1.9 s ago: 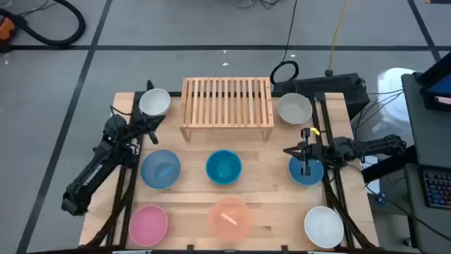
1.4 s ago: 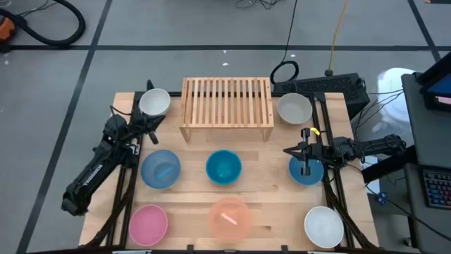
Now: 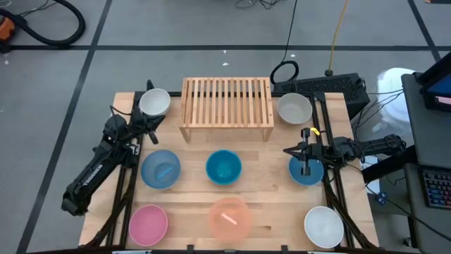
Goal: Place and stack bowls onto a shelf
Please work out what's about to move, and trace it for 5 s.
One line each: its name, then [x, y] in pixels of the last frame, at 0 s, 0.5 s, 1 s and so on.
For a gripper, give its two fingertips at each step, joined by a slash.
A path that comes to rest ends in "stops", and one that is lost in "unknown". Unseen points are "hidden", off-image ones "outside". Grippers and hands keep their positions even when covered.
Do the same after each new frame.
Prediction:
robot's left gripper: [166, 117]/[166, 117] [165, 113]/[165, 113] [164, 112]/[164, 112] [151, 115]/[151, 115] [143, 130]/[143, 130] [148, 133]/[149, 134] [150, 140]/[151, 141] [152, 143]/[153, 145] [152, 142]/[153, 144] [160, 145]/[160, 148] [164, 146]/[164, 148]
robot's right gripper: [284, 151]/[284, 151] [284, 151]/[284, 151] [284, 151]/[284, 151] [285, 151]/[285, 151] [292, 144]/[292, 144] [292, 144]/[292, 144] [292, 144]/[292, 144] [292, 144]/[292, 144] [300, 139]/[300, 139] stops

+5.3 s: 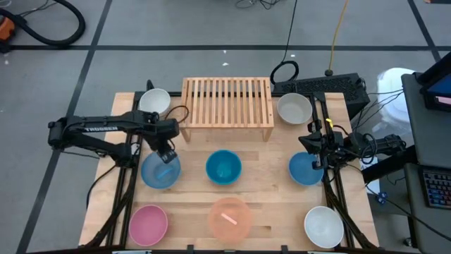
translucent blue bowl: [161, 169] [161, 169] [161, 169] [160, 169] [161, 169] [162, 169] [156, 164] [155, 145] [173, 112] [189, 98] [197, 98]
robot's left gripper: [166, 154]/[168, 156] [172, 172]/[174, 174] [174, 177]/[176, 178] [178, 177]/[180, 179] [177, 181]/[179, 183] [177, 182]/[178, 183] [173, 183]/[173, 184] [169, 161]/[169, 161] [181, 125]/[181, 125] [189, 119]/[189, 119] [193, 117]/[193, 118]

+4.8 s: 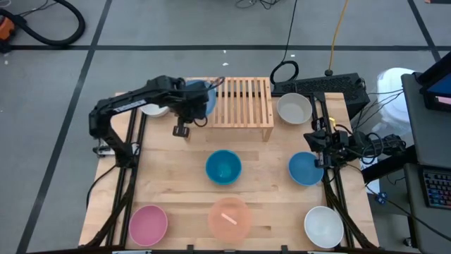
translucent blue bowl: [196, 99] [198, 97] [201, 96] [203, 94] [203, 97] [205, 95] [206, 92] [205, 93] [204, 94] [200, 95] [198, 96]
robot's left gripper: [192, 119]/[192, 120] [194, 114]/[194, 115] [196, 113]/[196, 115] [195, 114]/[195, 115] [196, 113]/[195, 116] [199, 110]/[199, 113] [200, 111]/[199, 112] [200, 110]/[199, 112] [200, 111]/[200, 113] [197, 113]/[196, 115] [195, 114]/[195, 116]

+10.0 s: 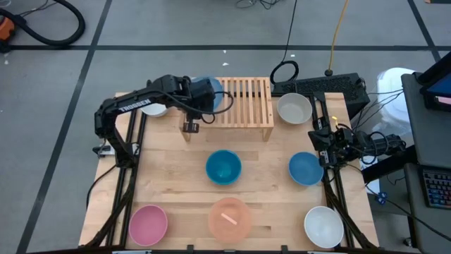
robot's left gripper: [201, 112]/[201, 114] [198, 110]/[198, 112] [198, 112]/[198, 114] [199, 113]/[199, 114] [198, 109]/[198, 112] [193, 108]/[193, 112] [182, 104]/[182, 108] [159, 105]/[160, 109] [153, 103]/[155, 105] [158, 119]/[161, 121] [178, 149]/[179, 152]
robot's right gripper: [309, 134]/[309, 134] [309, 134]/[309, 134] [309, 134]/[309, 134] [309, 134]/[309, 134] [309, 134]/[309, 134] [310, 134]/[310, 134] [319, 129]/[319, 129] [321, 129]/[321, 129] [322, 128]/[322, 128] [322, 128]/[322, 128] [306, 127]/[306, 127]

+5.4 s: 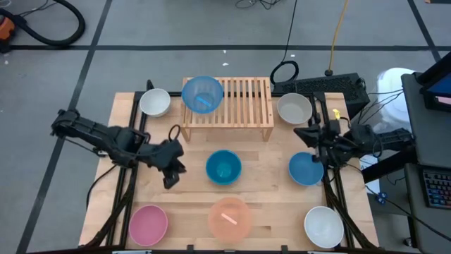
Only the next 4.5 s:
robot's left gripper: [186, 170]/[187, 173] [193, 190]/[195, 192] [211, 206]/[213, 208] [216, 208]/[218, 211] [215, 204]/[217, 207] [214, 202]/[217, 204] [214, 202]/[217, 204] [214, 203]/[216, 205] [218, 207]/[220, 209] [217, 210]/[218, 210]
robot's right gripper: [296, 129]/[296, 129] [285, 131]/[285, 131] [283, 134]/[283, 134] [281, 142]/[281, 142] stops

